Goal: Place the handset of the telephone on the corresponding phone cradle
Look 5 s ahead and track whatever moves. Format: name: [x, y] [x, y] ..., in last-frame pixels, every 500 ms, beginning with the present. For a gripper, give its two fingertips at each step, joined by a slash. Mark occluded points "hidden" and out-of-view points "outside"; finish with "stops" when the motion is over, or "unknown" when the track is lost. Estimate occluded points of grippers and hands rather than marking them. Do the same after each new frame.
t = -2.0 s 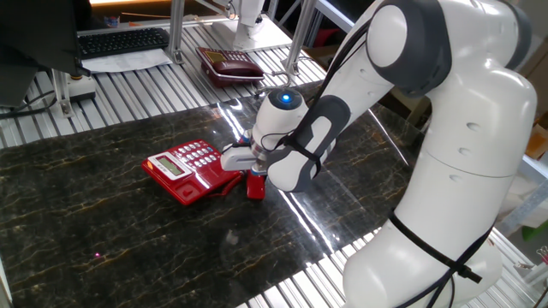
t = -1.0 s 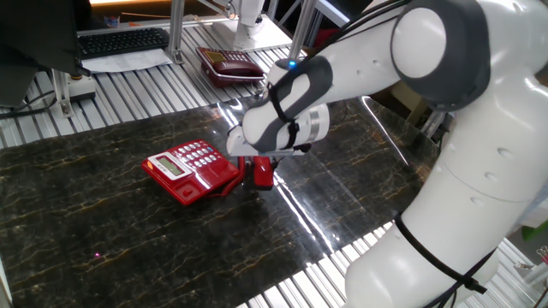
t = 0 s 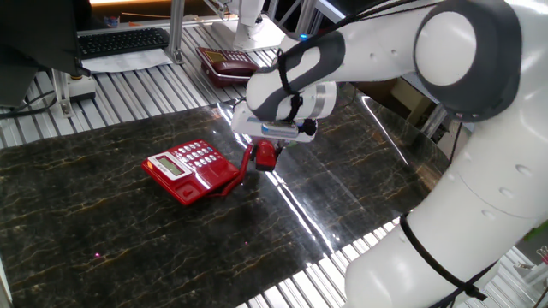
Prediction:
red telephone handset: [266, 145] [265, 145] [253, 151] [247, 151] [243, 151] [239, 151] [235, 150] [232, 148] [229, 148] [228, 149] [225, 151]
gripper: [271, 162]/[254, 161] [267, 163]/[250, 159] [254, 170]/[237, 162] [244, 168]/[228, 158] [241, 170]/[225, 159] [239, 170]/[223, 161] [235, 168]/[217, 161] [232, 167]/[215, 158] [230, 166]/[214, 157] [231, 165]/[213, 159] [226, 171]/[208, 166]

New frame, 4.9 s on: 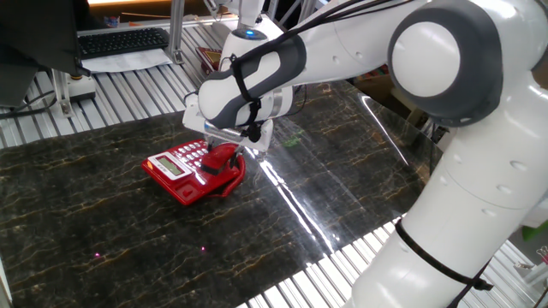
red telephone handset: [227, 150] [220, 158] [216, 158] [215, 157] [214, 154] [215, 154] [216, 155] [218, 156] [218, 159] [215, 160] [211, 163]
gripper: [229, 167]/[211, 161] [223, 177]/[205, 170] [220, 180]/[204, 170] [215, 173]/[201, 162] [215, 172]/[201, 161] [217, 171]/[202, 161] [218, 171]/[202, 161] [220, 169]/[204, 159] [221, 172]/[205, 163] [220, 175]/[205, 165] [216, 179]/[202, 168]

